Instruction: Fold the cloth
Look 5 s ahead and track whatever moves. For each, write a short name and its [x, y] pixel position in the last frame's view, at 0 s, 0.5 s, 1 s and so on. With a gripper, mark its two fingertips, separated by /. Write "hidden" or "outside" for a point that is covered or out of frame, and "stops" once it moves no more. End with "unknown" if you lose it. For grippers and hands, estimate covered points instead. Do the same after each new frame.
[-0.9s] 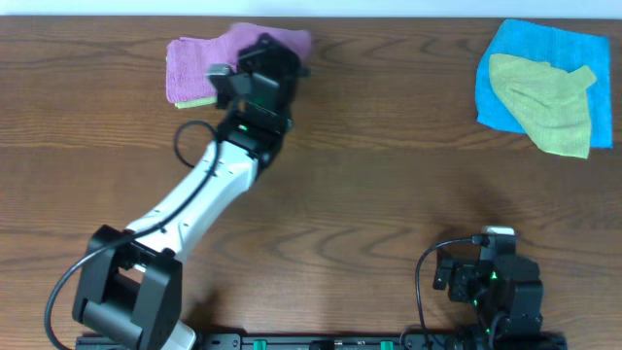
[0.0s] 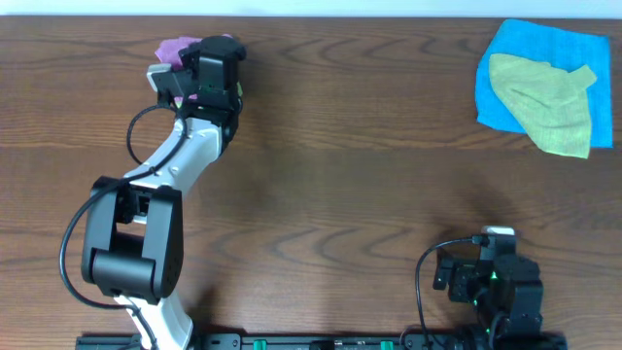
purple cloth: [195, 59] [178, 41] [191, 25] [197, 50] [200, 59] [202, 62] stops
robot's left gripper: [191, 43]/[191, 42] [177, 27]/[176, 26] [189, 6]/[189, 5] [196, 26]/[196, 25] [200, 44]/[199, 42] [201, 80]/[199, 51] [199, 88]/[198, 44] [182, 26]/outside [183, 52]/[181, 14] [164, 17]/outside [94, 110]/[151, 84]

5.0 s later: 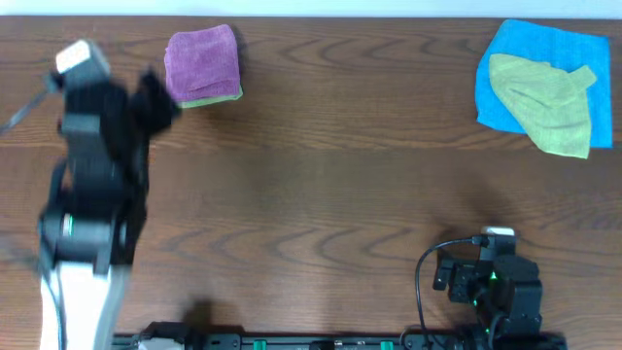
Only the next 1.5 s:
robot's left gripper: [94, 110]/[151, 84] [129, 246]/[180, 232] [144, 262]/[193, 251] [144, 262]/[193, 251]

